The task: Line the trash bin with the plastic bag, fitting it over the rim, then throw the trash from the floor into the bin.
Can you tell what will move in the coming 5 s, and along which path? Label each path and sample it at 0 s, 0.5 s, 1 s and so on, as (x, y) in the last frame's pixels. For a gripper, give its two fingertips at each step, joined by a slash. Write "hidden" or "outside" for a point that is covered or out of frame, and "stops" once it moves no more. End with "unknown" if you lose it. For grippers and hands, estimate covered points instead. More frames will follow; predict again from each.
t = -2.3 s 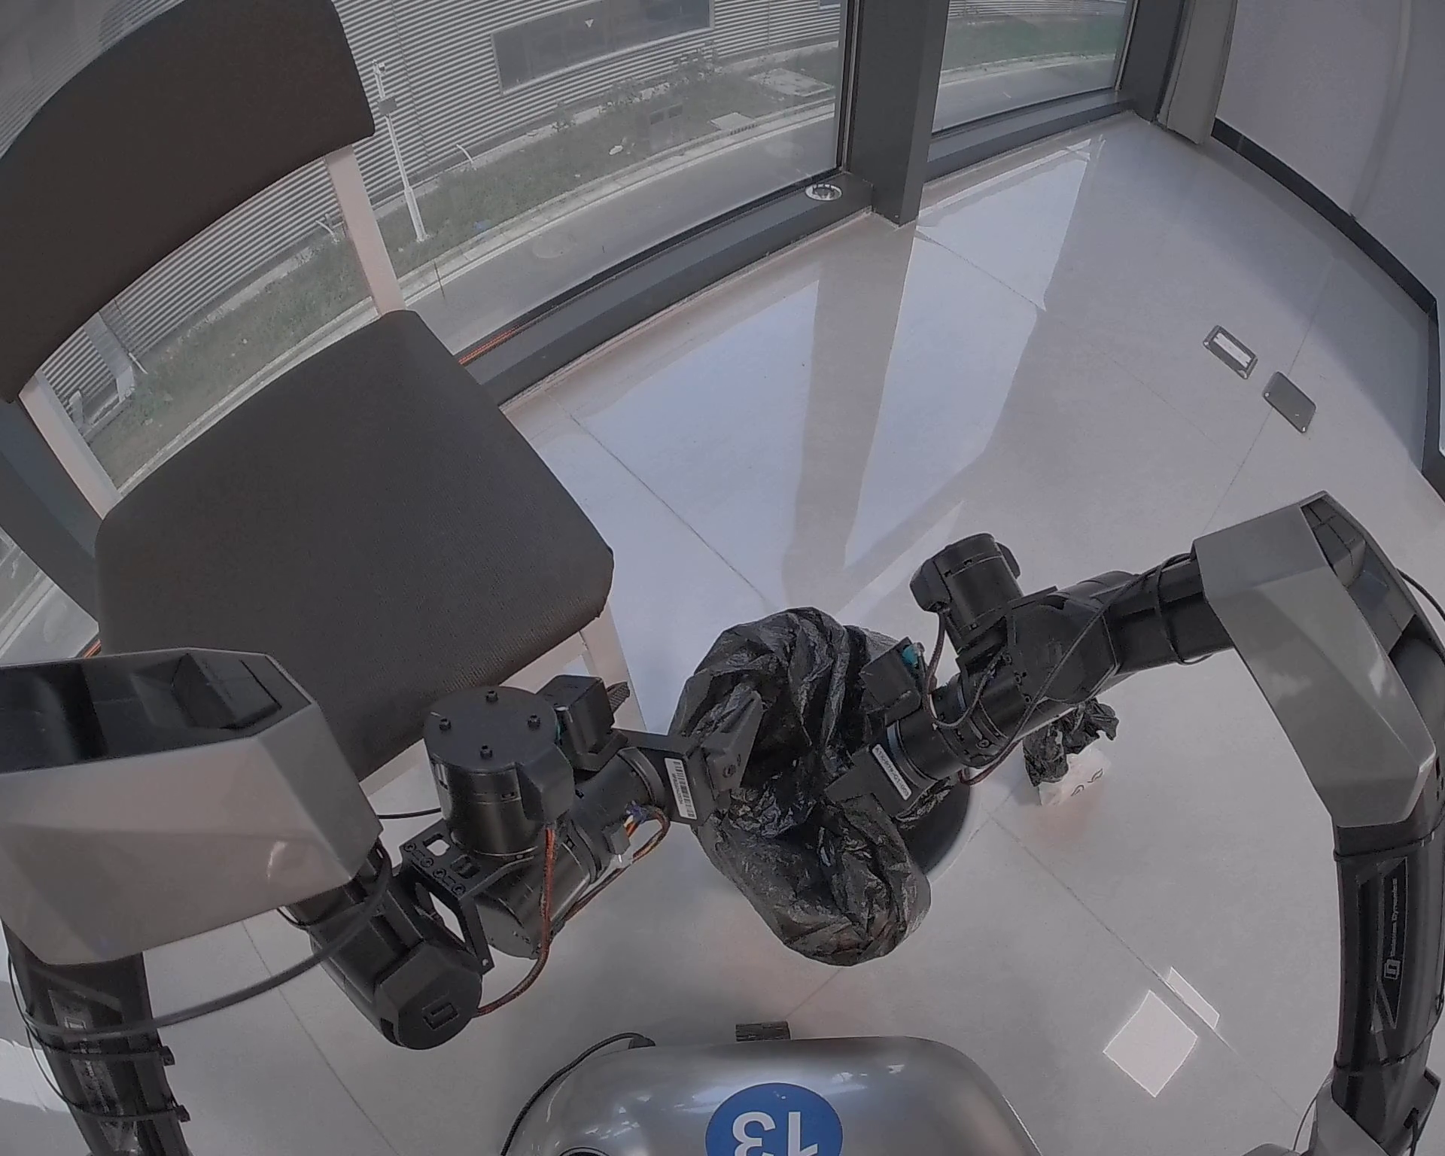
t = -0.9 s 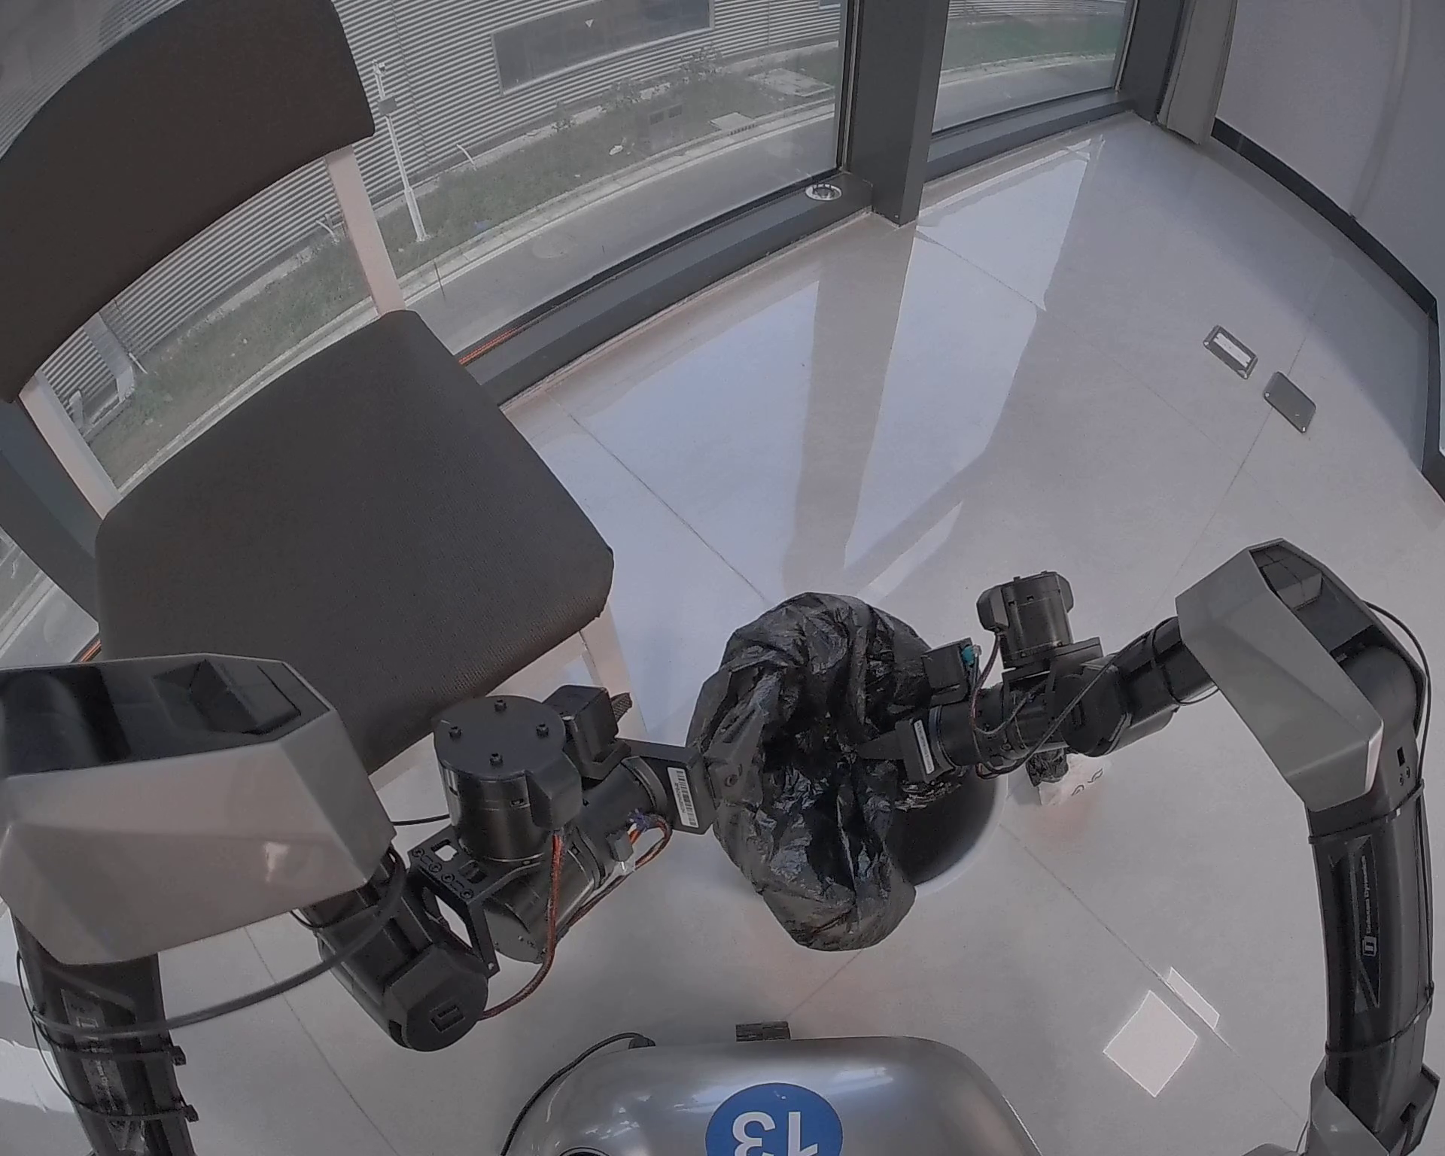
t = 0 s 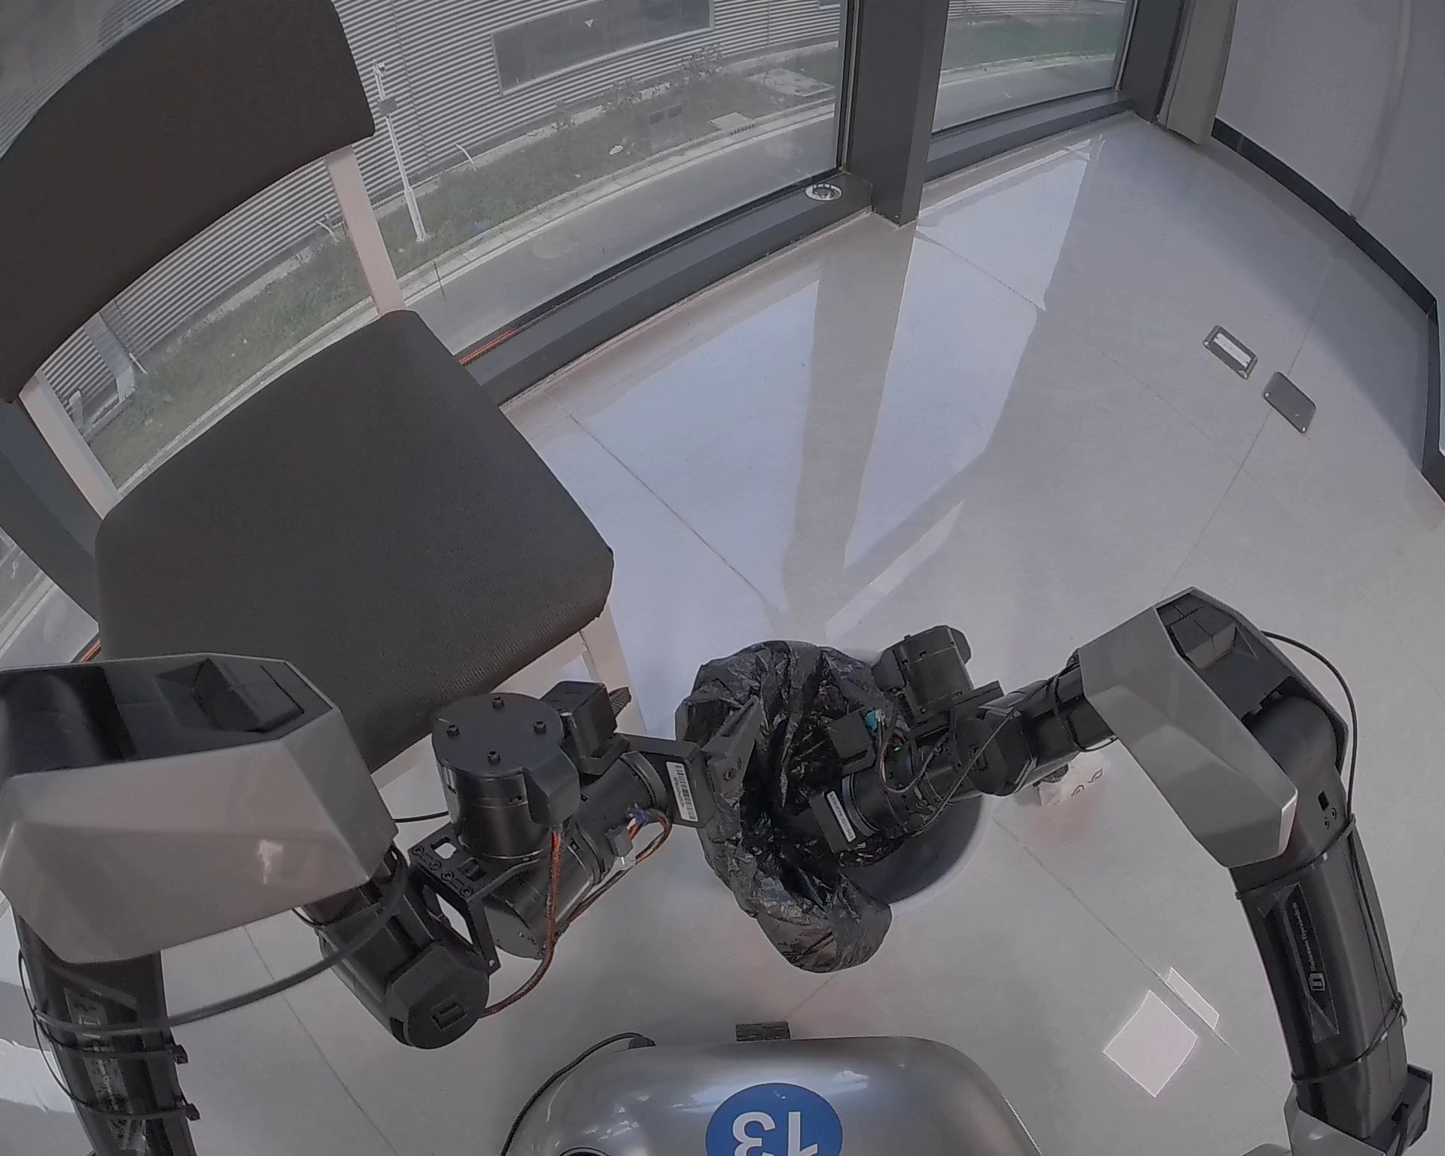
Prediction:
black plastic bin liner: (786, 797) (786, 792) (811, 770) (835, 765) (856, 769) (858, 779) (856, 790) (842, 797) (830, 802) (821, 804) (812, 805)
round dark trash bin: (856, 779) (856, 779) (856, 779) (856, 779) (856, 779) (858, 786) (860, 795) (845, 802) (832, 807) (823, 808) (814, 810)
robot's right gripper: (787, 831)/(790, 829) (791, 827)/(793, 826) (865, 742)/(867, 741) (940, 723)/(942, 722) (989, 720)/(991, 719) (997, 719)/(999, 718) (963, 754)/(965, 754) (952, 781)/(954, 780) (948, 798)/(950, 797) (939, 792)/(995, 763) (997, 759)/(1052, 720)

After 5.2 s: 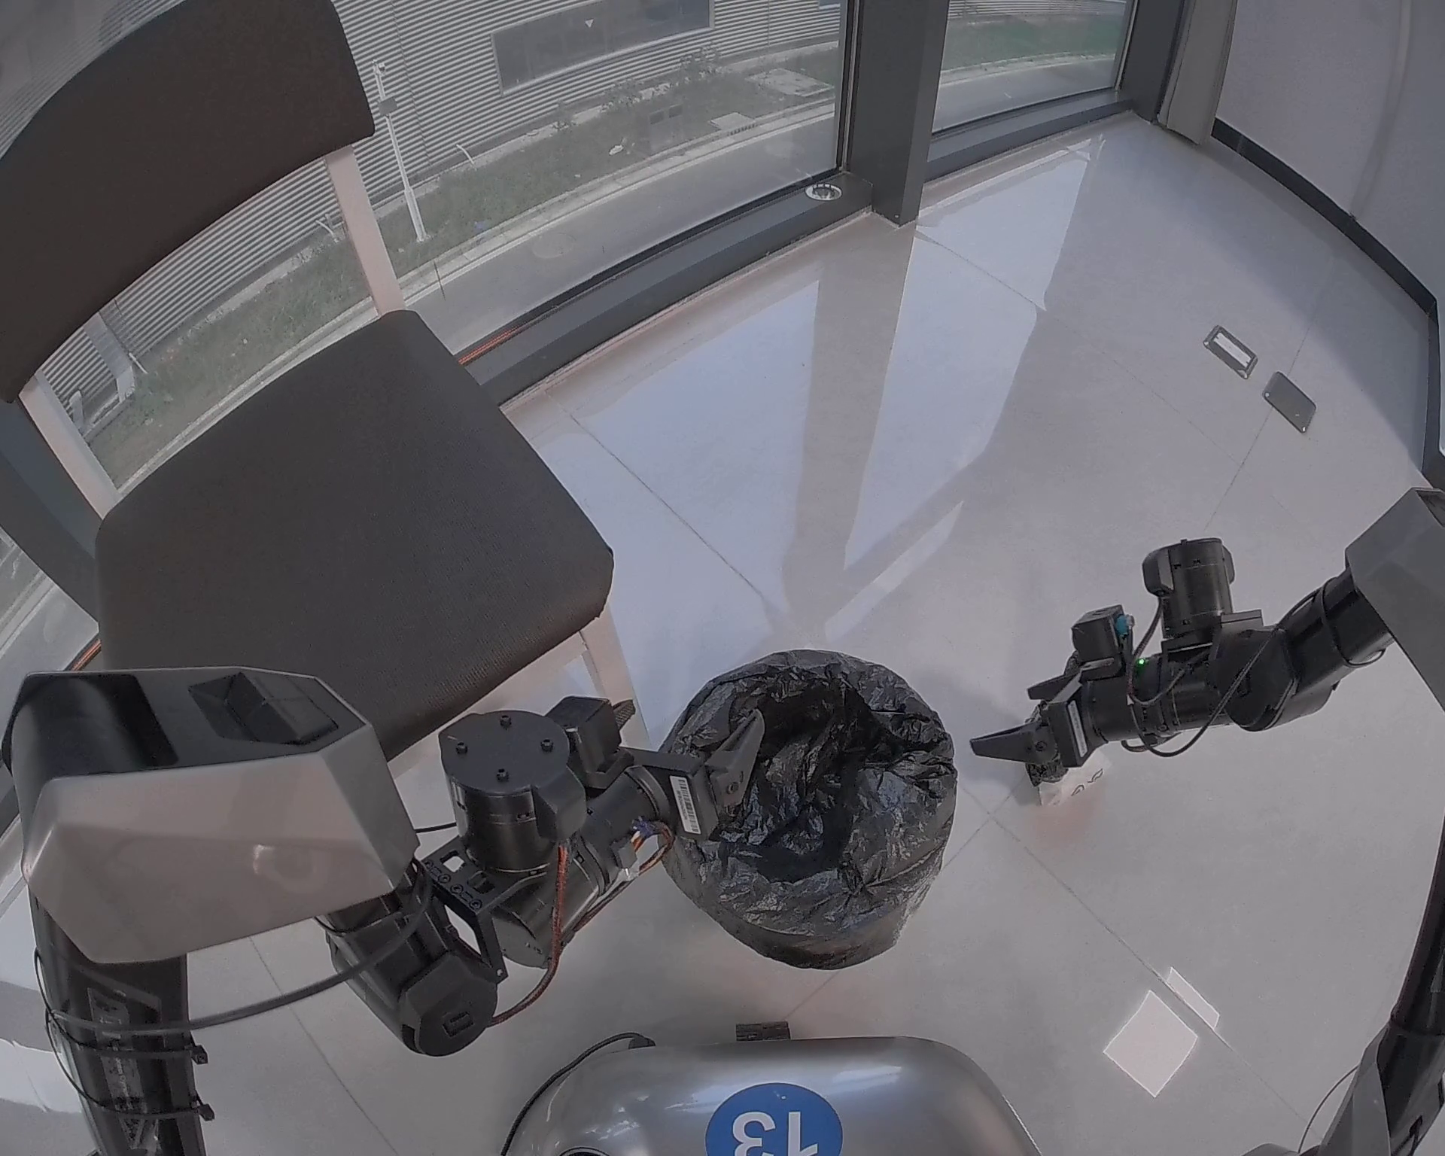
black plastic bin liner: (808, 806) (808, 806) (808, 806) (803, 812) (795, 822) (789, 828) stops
round dark trash bin: (811, 811) (811, 811) (811, 811) (806, 817) (797, 827) (791, 832) stops
robot's left gripper: (640, 718)/(760, 735) (638, 719)/(760, 736) (638, 718)/(760, 736) (640, 719)/(762, 736) (639, 720)/(762, 739) (640, 718)/(762, 736) (636, 717)/(758, 735) (633, 711)/(755, 730) (632, 694)/(758, 713) (625, 683)/(753, 703) (617, 680)/(746, 702)
robot's right gripper: (974, 746)/(1029, 699) (856, 802)/(911, 729) (860, 818)/(862, 815) (866, 827)/(868, 825) (848, 821)/(850, 819) (843, 801)/(845, 798) (873, 731)/(878, 724) (1075, 725)/(1125, 672) (1112, 700)/(1161, 657) (1071, 695)/(1119, 657) (1034, 721)/(1079, 687)

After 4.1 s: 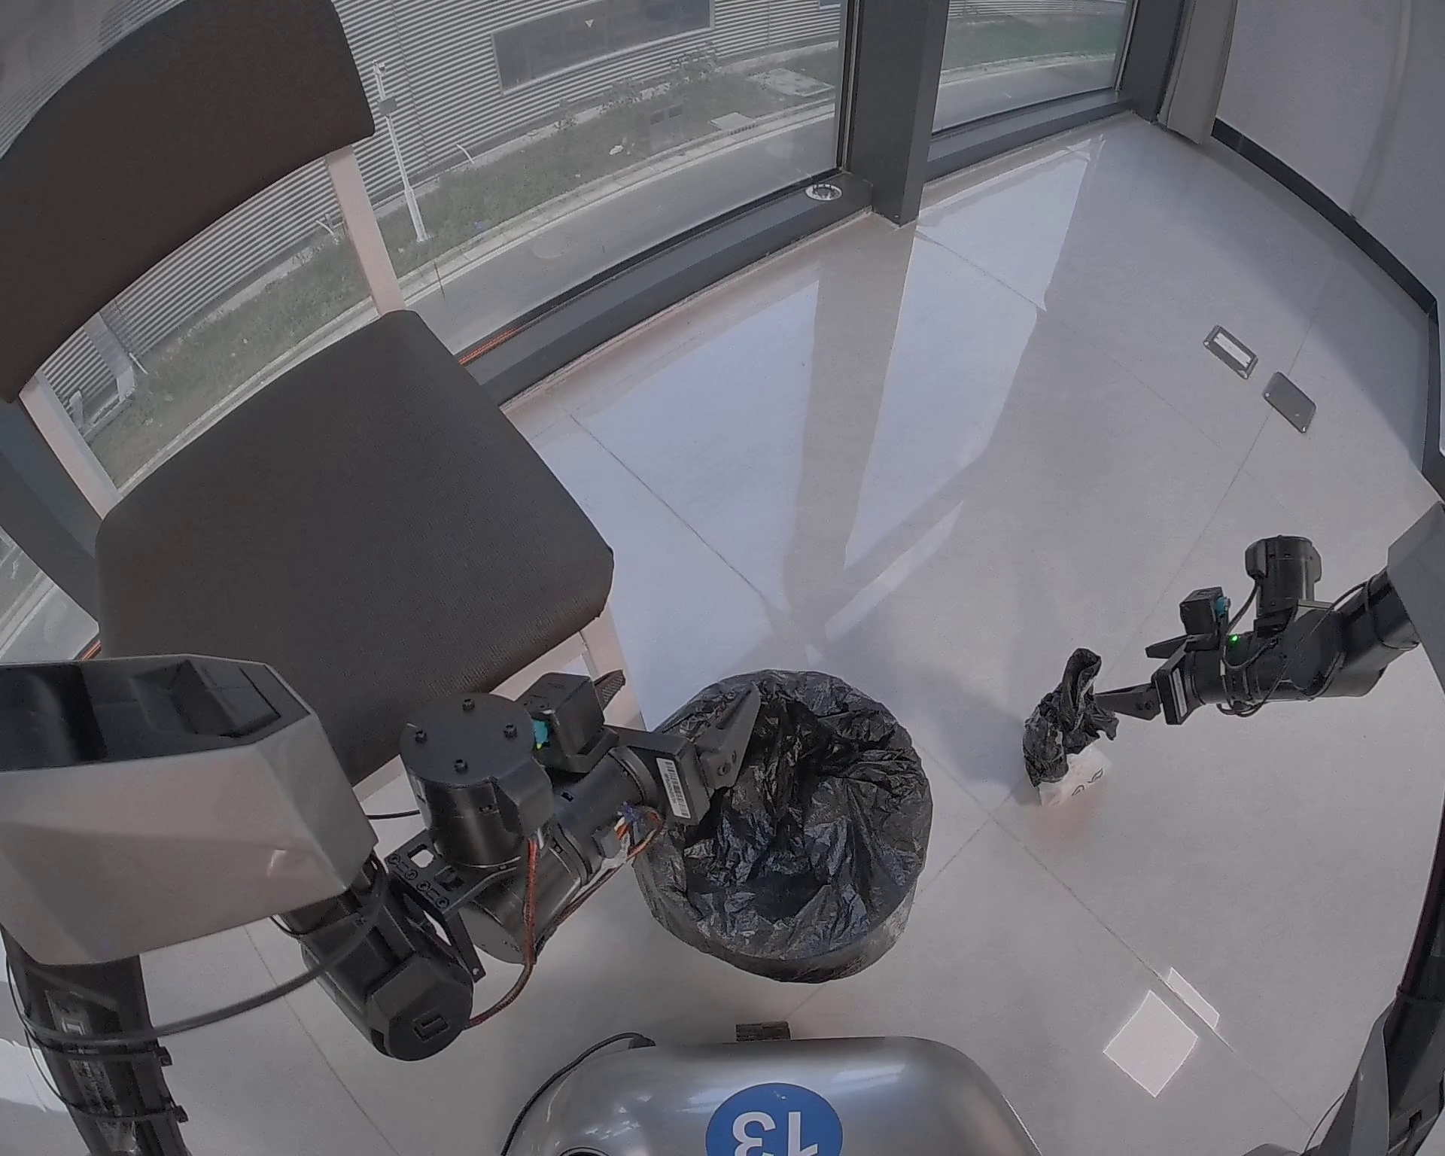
crumpled black and white trash bundle: (1068, 732) (1068, 733) (1068, 735) (1069, 727) (1074, 679) (1079, 632) (987, 670) (895, 707) (822, 760) (767, 844) (756, 858)
robot's left gripper: (630, 690)/(757, 709) (623, 682)/(751, 703) (616, 680)/(745, 701) (614, 678)/(743, 698) (612, 675)/(741, 695) (601, 682)/(729, 701) (573, 679)/(700, 702) (569, 681)/(697, 706) stops
robot's right gripper: (1101, 701)/(1151, 659) (1062, 694)/(1109, 656) (1034, 727)/(1079, 693) (1043, 737)/(1075, 713) (1075, 720)/(1077, 718) (1084, 614)/(1087, 611) (981, 606)/(982, 598) (909, 691)/(910, 682) (833, 746)/(838, 709) (814, 799)/(834, 675) (791, 840)/(813, 735)

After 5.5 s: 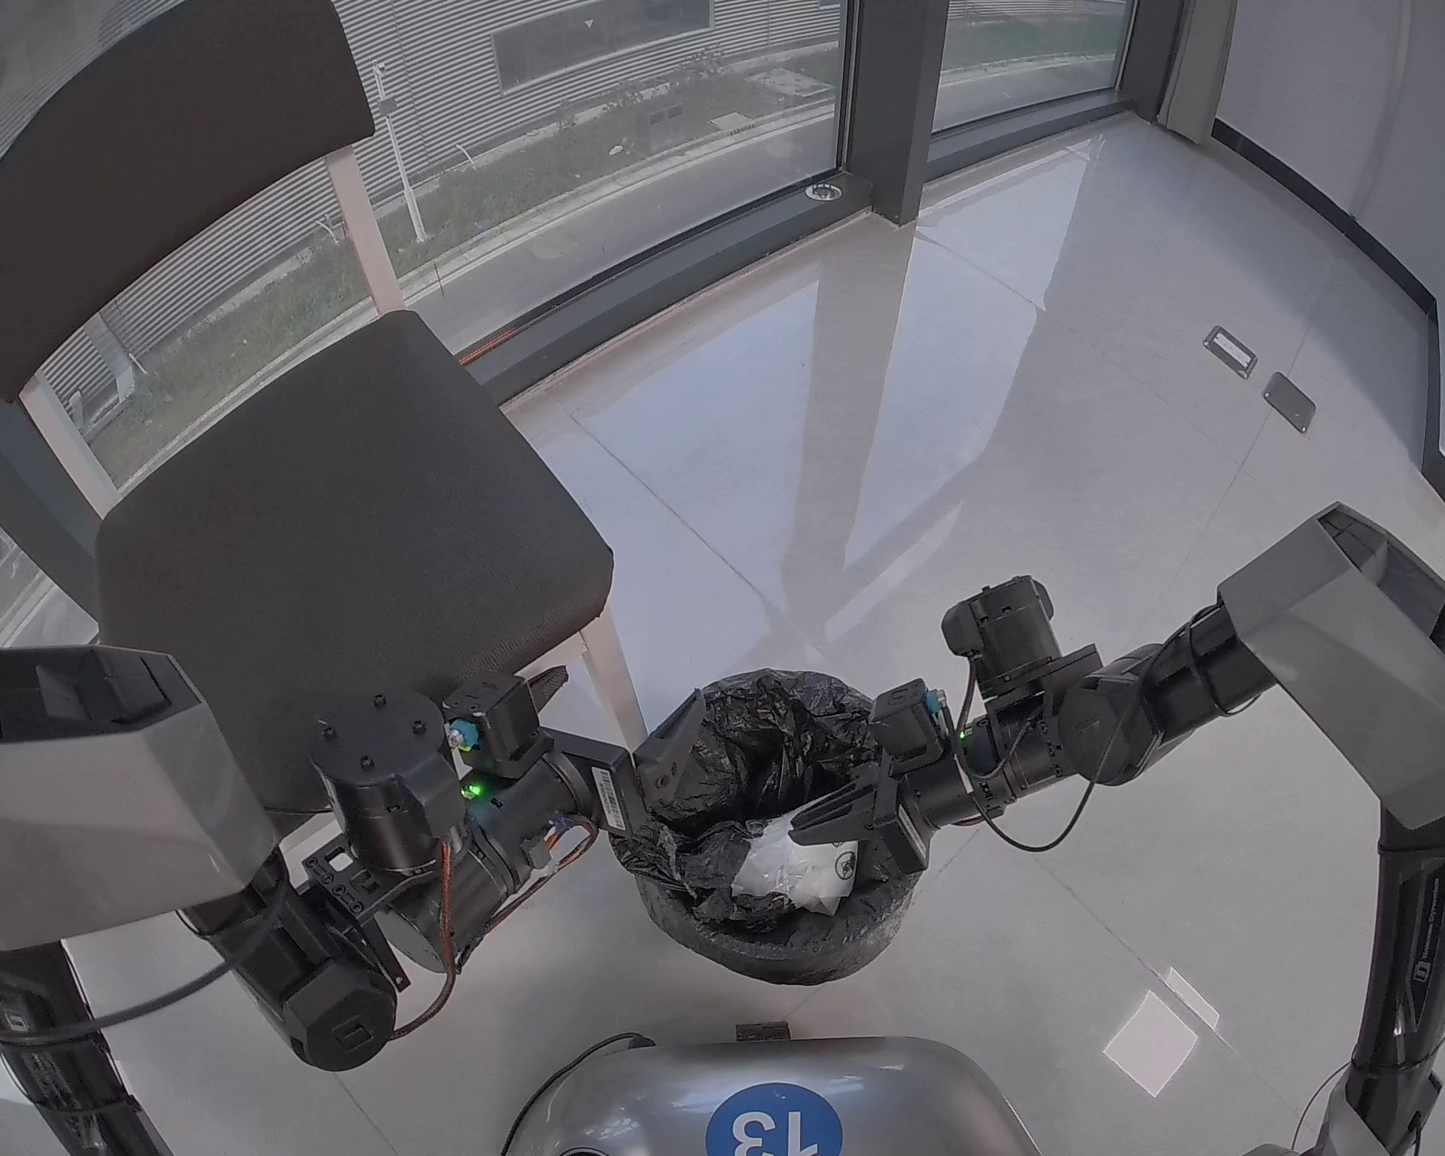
black plastic bin liner: (777, 824) (752, 826) (664, 842) (628, 844) (593, 847) (558, 849) (558, 849) (609, 843) (673, 835) (711, 830) (710, 828)
round dark trash bin: (781, 829) (756, 831) (666, 847) (631, 849) (595, 851) (560, 853) (560, 853) (612, 847) (677, 838) (715, 832) (714, 830)
crumpled black and white trash bundle: (756, 858) (731, 858) (653, 869) (620, 872) (588, 875) (555, 878) (555, 878) (601, 869) (659, 858) (693, 850) (692, 849)
robot's left gripper: (574, 686)/(703, 716) (580, 686)/(710, 717) (584, 685)/(715, 718) (584, 685)/(715, 718) (577, 680)/(709, 714) (586, 698)/(717, 740) (590, 711)/(720, 755) (593, 715)/(721, 758) (596, 717)/(724, 760) (596, 717)/(725, 761) (516, 648)/(648, 684)
robot's right gripper: (795, 838)/(798, 829) (791, 832)/(792, 829) (765, 836)/(767, 832) (712, 729)/(714, 725) (769, 681)/(771, 677) (934, 571)/(937, 569) (1049, 455)/(1051, 451) (1082, 472)/(1085, 467) (1055, 520)/(1059, 515) (999, 497)/(1003, 492) (1026, 512)/(1030, 508)

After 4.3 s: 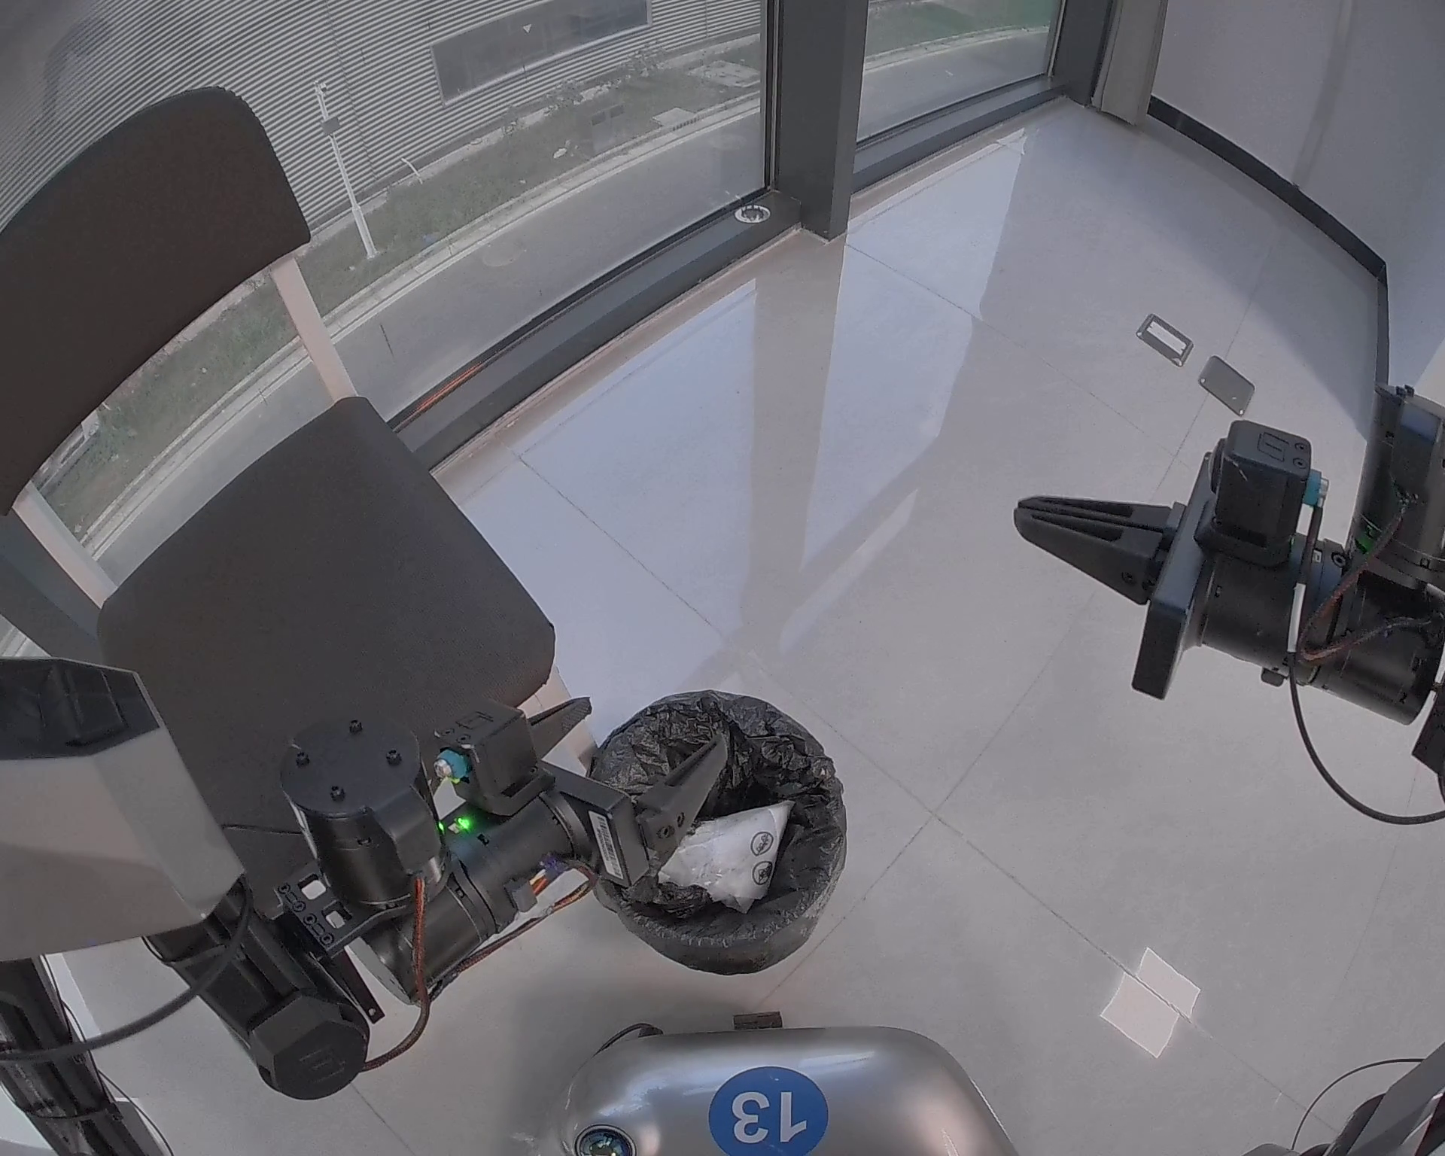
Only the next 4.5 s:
robot's left gripper: (597, 718)/(725, 762) (568, 681)/(698, 721) (406, 627)/(539, 676) (84, 639)/(188, 707) (50, 885)/(162, 957) (54, 955)/(156, 991) (63, 958)/(170, 1004) (68, 962)/(175, 1009) (83, 976)/(188, 1031) (79, 975)/(183, 1029)
robot's right gripper: (1018, 520)/(1022, 514) (980, 498)/(985, 493) (1151, 510)/(1154, 506) (1365, 683)/(1367, 679) (1371, 942)/(1374, 938) (1406, 941)/(1409, 939) stops

